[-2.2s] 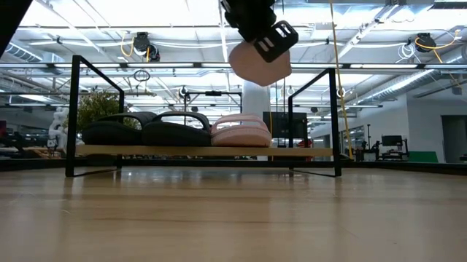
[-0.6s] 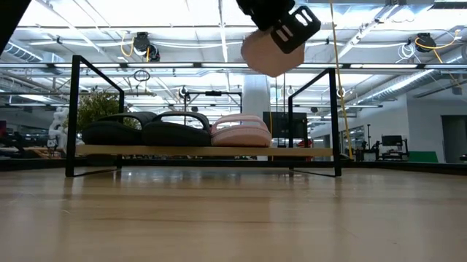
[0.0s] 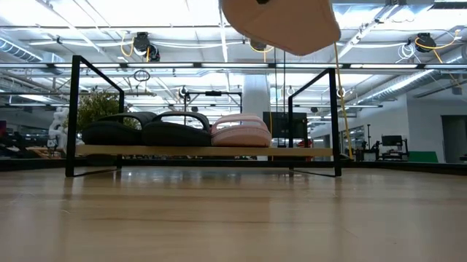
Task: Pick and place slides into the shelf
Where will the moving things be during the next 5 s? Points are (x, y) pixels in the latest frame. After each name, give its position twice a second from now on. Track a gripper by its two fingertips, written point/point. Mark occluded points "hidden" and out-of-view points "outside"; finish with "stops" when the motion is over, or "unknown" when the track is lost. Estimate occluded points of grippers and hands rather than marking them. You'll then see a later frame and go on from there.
pink slide sandal: (281, 12) (281, 0) (285, 0) (292, 0) (301, 0) (311, 0) (317, 0) (315, 0) hidden hidden (326, 0)
robot's right gripper: outside outside outside outside outside outside/(343, 7) outside/(337, 14) outside outside outside outside

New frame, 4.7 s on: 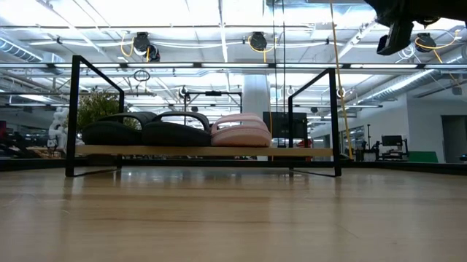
robot's right gripper: outside outside outside/(330, 4) outside outside outside outside outside outside outside outside

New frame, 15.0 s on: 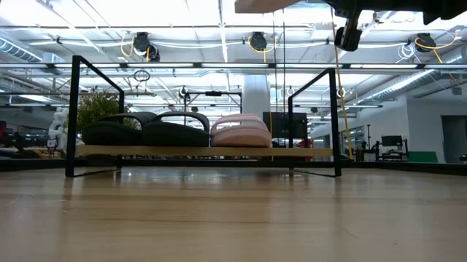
pink slide sandal: (274, 0) (274, 0) (275, 0) (276, 0) (275, 0) (276, 2) (273, 4) (269, 7) (249, 31) (251, 25) (264, 19)
robot's left gripper: outside outside outside outside outside outside outside outside (254, 5)/(254, 5) (250, 12)/(250, 12) outside

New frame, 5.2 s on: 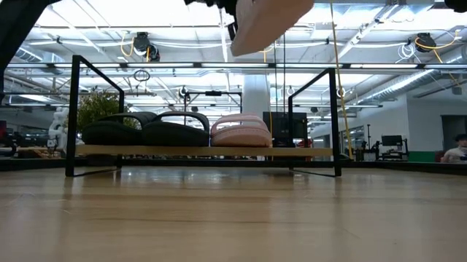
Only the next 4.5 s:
pink slide sandal: (270, 17) (282, 48) (289, 63) (285, 69) (282, 79) (289, 92) (292, 100) (291, 107) (291, 114) (292, 119)
robot's left gripper: outside (276, 29)/(276, 29) (287, 46)/(287, 46) (275, 57)/(275, 57) (276, 60)/(276, 60) (285, 76)/(285, 76) (285, 85)/(285, 85) (283, 90)/(283, 90) (287, 98)/(287, 98) (285, 105)/(285, 105)

